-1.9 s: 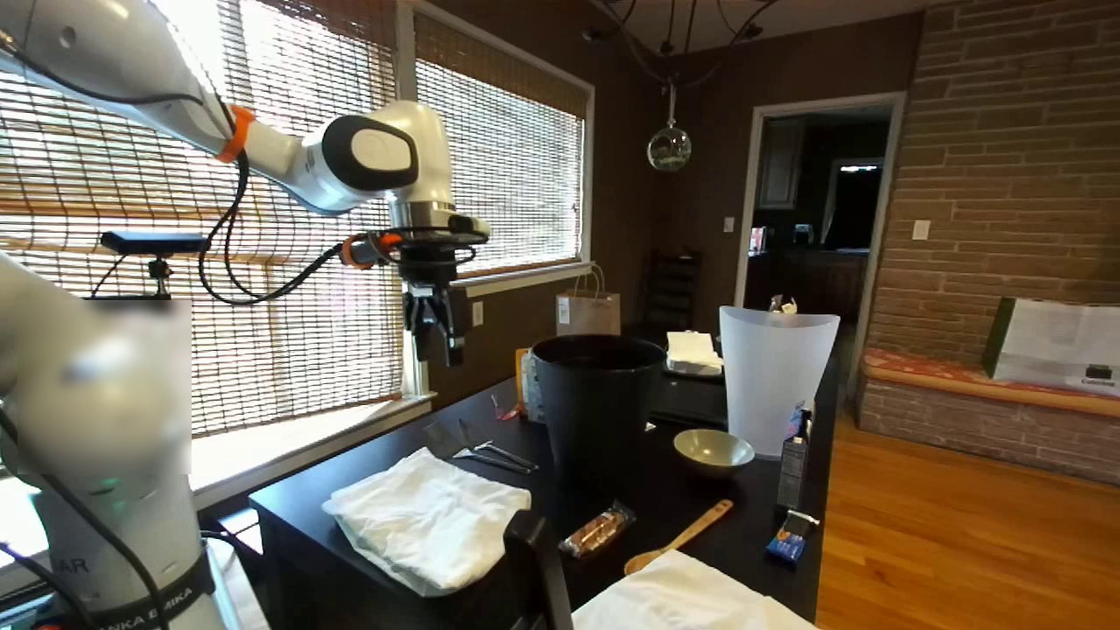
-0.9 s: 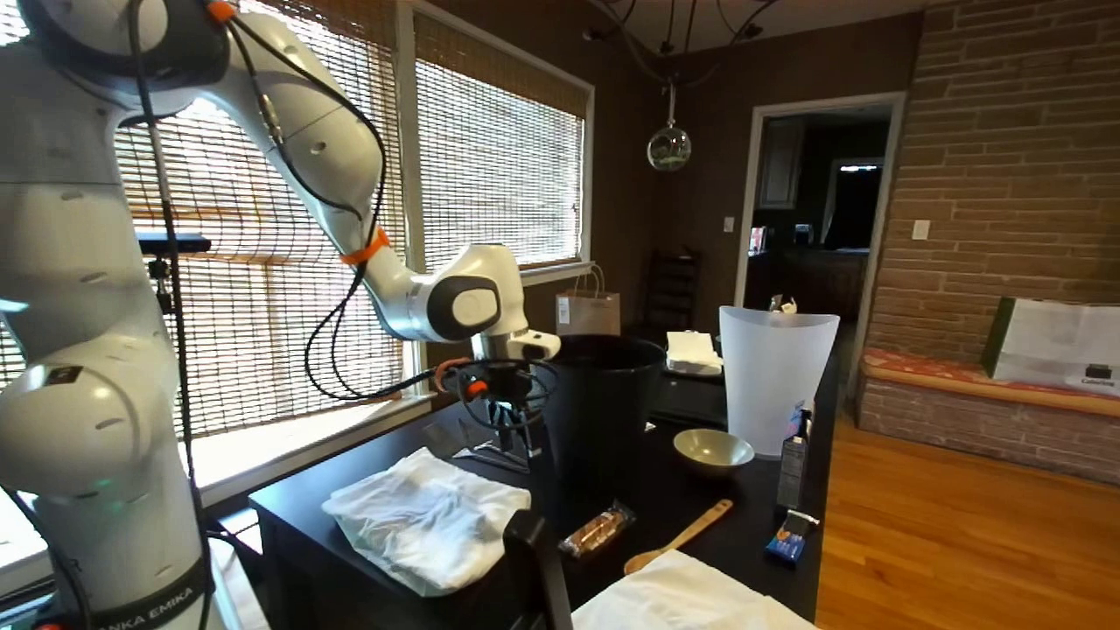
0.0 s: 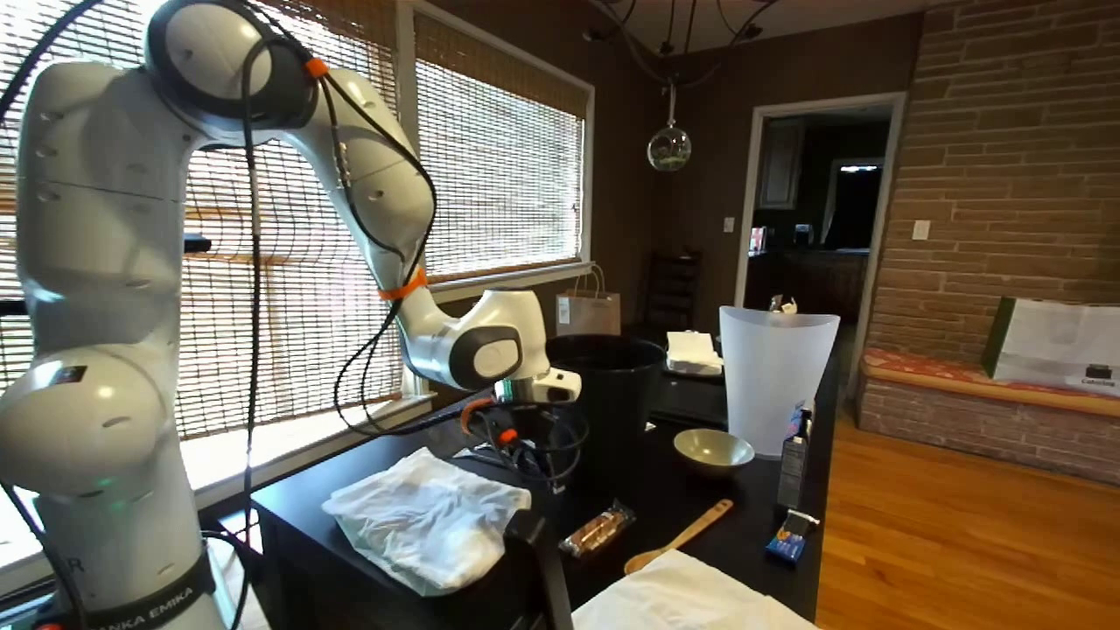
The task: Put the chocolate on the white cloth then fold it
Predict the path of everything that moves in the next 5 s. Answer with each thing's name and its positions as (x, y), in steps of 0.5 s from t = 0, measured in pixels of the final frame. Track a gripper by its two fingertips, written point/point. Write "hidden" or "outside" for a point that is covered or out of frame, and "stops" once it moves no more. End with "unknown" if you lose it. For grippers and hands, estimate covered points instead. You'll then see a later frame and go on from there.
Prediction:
wrapped chocolate bar: (597, 530) (597, 530) (597, 530) (600, 533) (600, 533) (584, 496) (545, 472) (523, 467) (497, 472) (454, 464) (434, 476)
gripper: (557, 502)/(528, 482) (593, 522)/(561, 501) (614, 537)/(584, 515) (609, 541)/(595, 530) (607, 538)/(597, 532) (590, 502)/(582, 496) (551, 475)/(544, 469) (528, 474)/(522, 467) (504, 478)/(498, 472) (458, 469)/(453, 463) (435, 470)/(431, 464)

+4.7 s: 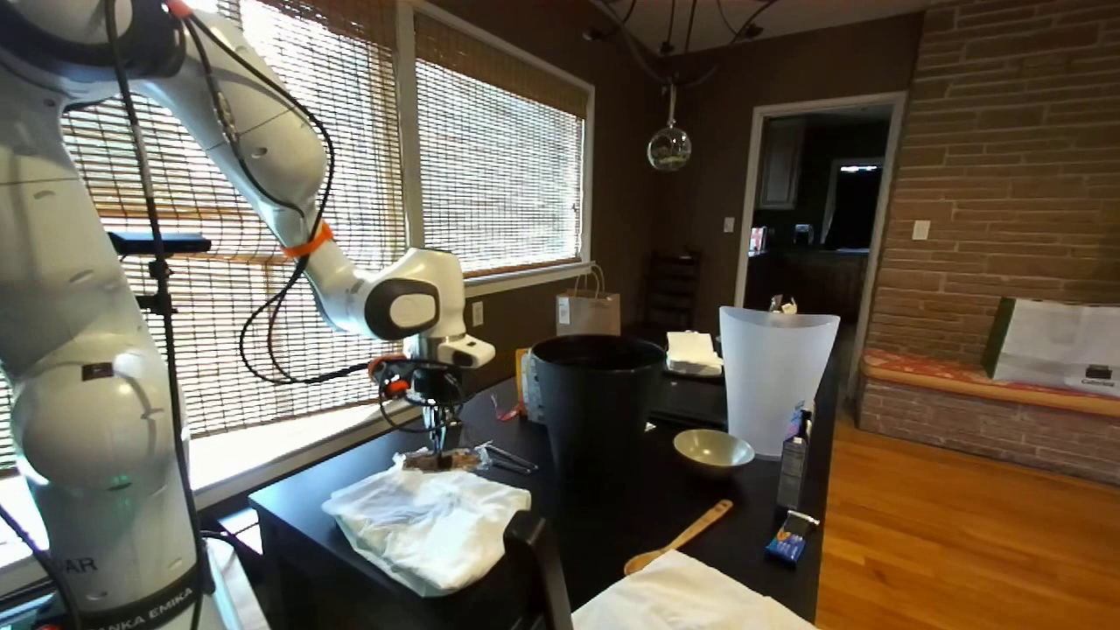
wrapped chocolate bar: (439, 460) (432, 484) (425, 508) (420, 523) (420, 523) (420, 523) (420, 523) (423, 524) (430, 526) (453, 530) (493, 533)
white cloth: (429, 520) (429, 520) (429, 520) (429, 520) (429, 520) (429, 520) (429, 520) (431, 521) (437, 523) (463, 528) (507, 532)
gripper: (447, 466)/(443, 459) (432, 473)/(429, 467) (433, 481)/(424, 465) (460, 479)/(446, 459) (493, 494)/(475, 473) (522, 490)/(504, 469) (531, 498)/(516, 477) (528, 507)/(518, 492) (539, 506)/(537, 503) (562, 507)/(561, 506) (603, 492)/(602, 491)

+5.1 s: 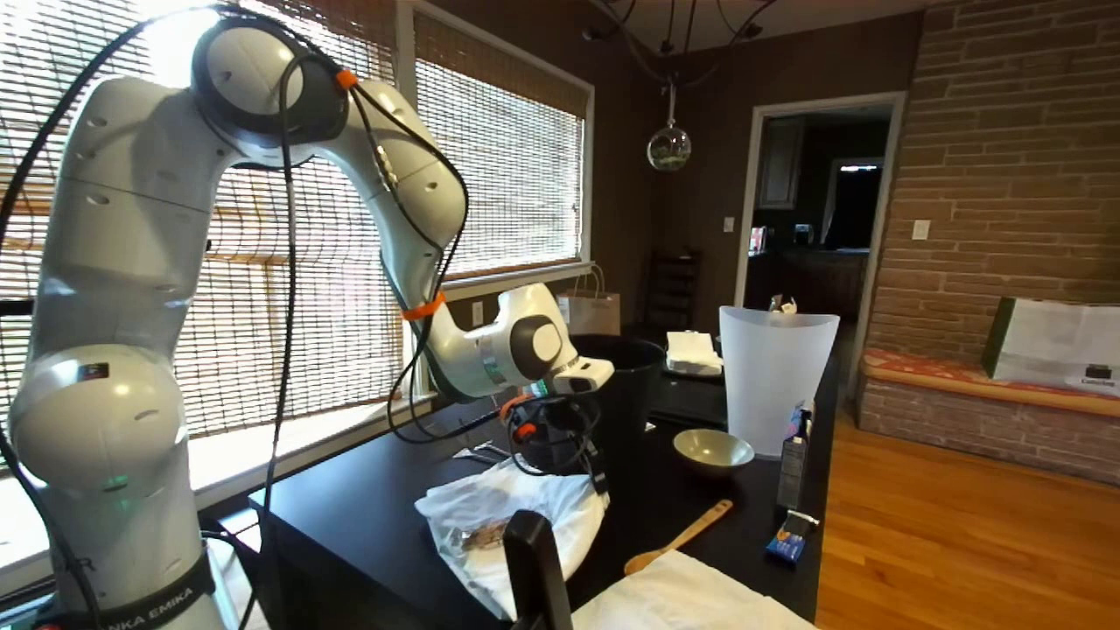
wrapped chocolate bar: (499, 534) (499, 530) (502, 541) (502, 541) (502, 541) (502, 541) (502, 541) (507, 538) (514, 534) (522, 524) (525, 518)
gripper: (604, 489)/(603, 488) (595, 465)/(594, 465) (588, 463)/(580, 457) (539, 490)/(526, 472) (500, 518)/(490, 496) (496, 534)/(484, 509) (512, 542)/(497, 517) (509, 549)/(502, 538) (516, 541)/(512, 533) (526, 533)/(526, 524) (524, 526)/(527, 513)

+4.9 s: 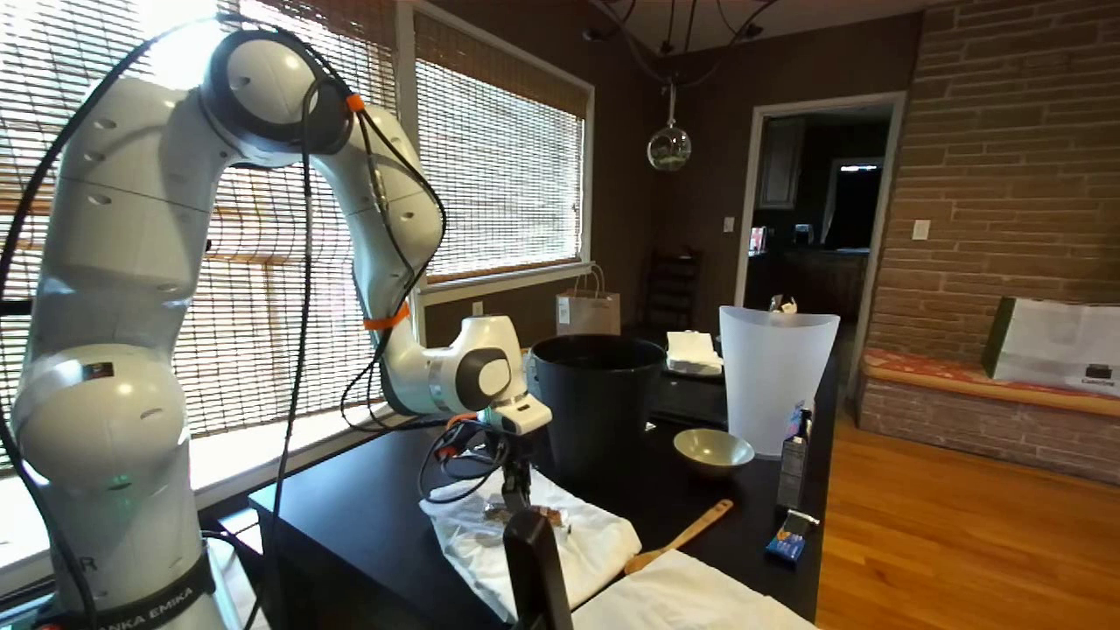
gripper: (526, 525)/(528, 516) (526, 522)/(532, 499) (568, 504)/(569, 476) (597, 502)/(592, 475) (617, 518)/(613, 490) (625, 538)/(620, 512) (627, 542)/(625, 524) (633, 531)/(633, 529) (637, 508)/(637, 506) (600, 485)/(600, 483) (577, 473)/(577, 472)

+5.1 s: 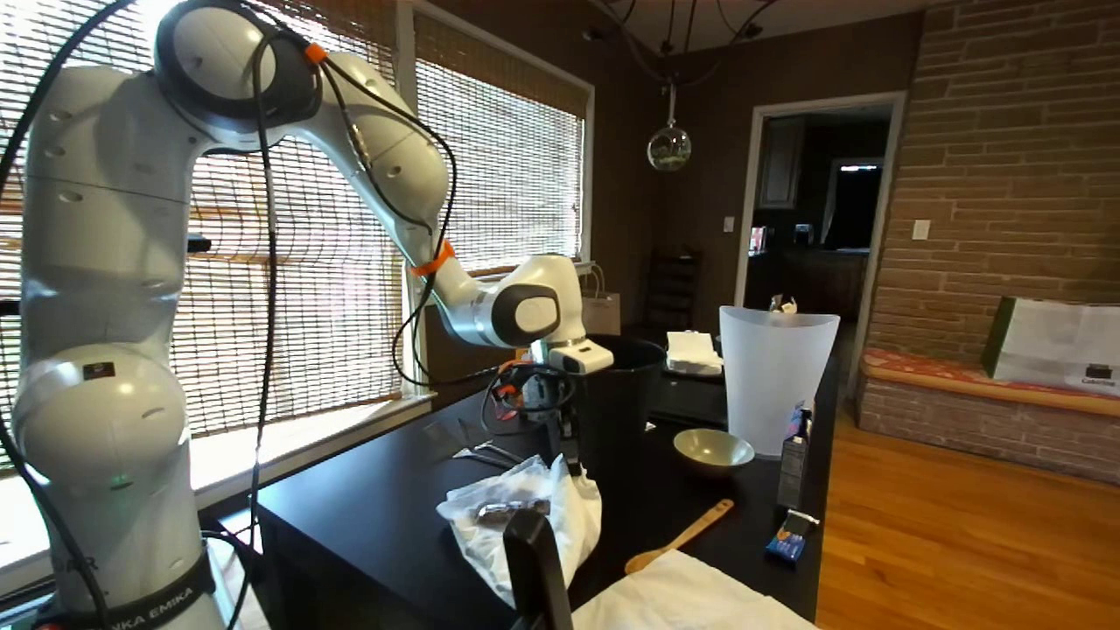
wrapped chocolate bar: (515, 511) (506, 511) (509, 522) (509, 523) (509, 523) (510, 523) (516, 522) (536, 518) (554, 519) (549, 519) (549, 529)
gripper: (577, 474)/(577, 473) (559, 472)/(559, 470) (568, 471)/(568, 462) (553, 490)/(554, 466) (525, 520)/(527, 495) (516, 537)/(521, 512) (523, 534)/(526, 518) (544, 527)/(547, 519) (555, 534)/(562, 527) (547, 529)/(556, 523) (537, 523)/(559, 511)

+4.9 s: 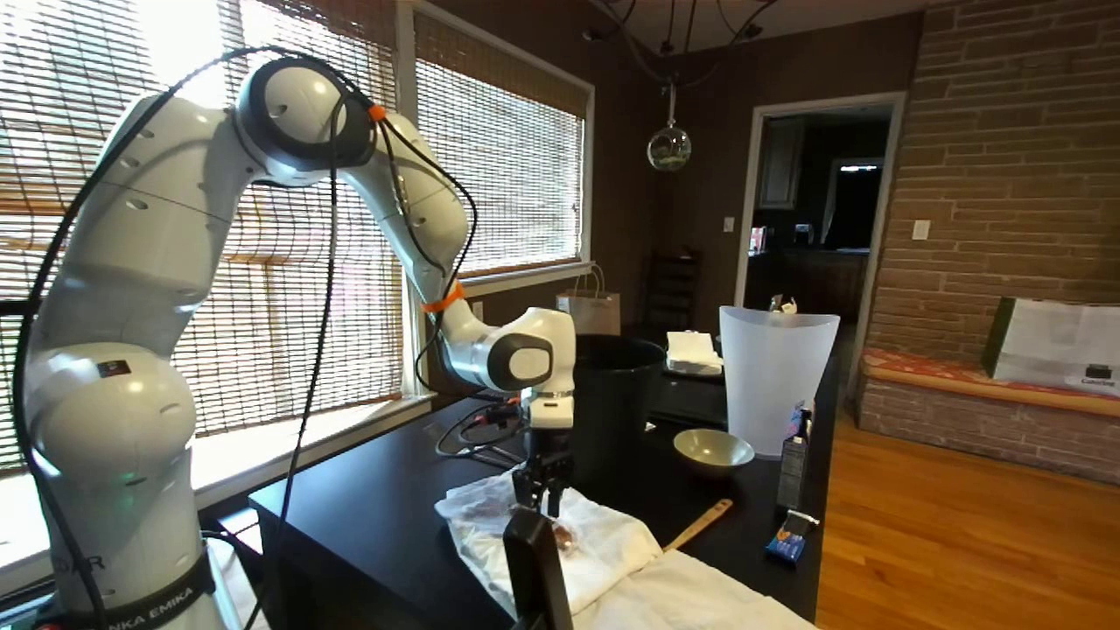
gripper: (537, 526)/(554, 516) (555, 516)/(586, 495) (597, 520)/(613, 490) (620, 536)/(624, 505) (632, 544)/(632, 523) (644, 521)/(644, 517) (628, 494)/(628, 491) (626, 509)/(622, 490) (639, 531)/(630, 502) (649, 542)/(644, 526) (649, 536)/(649, 534)

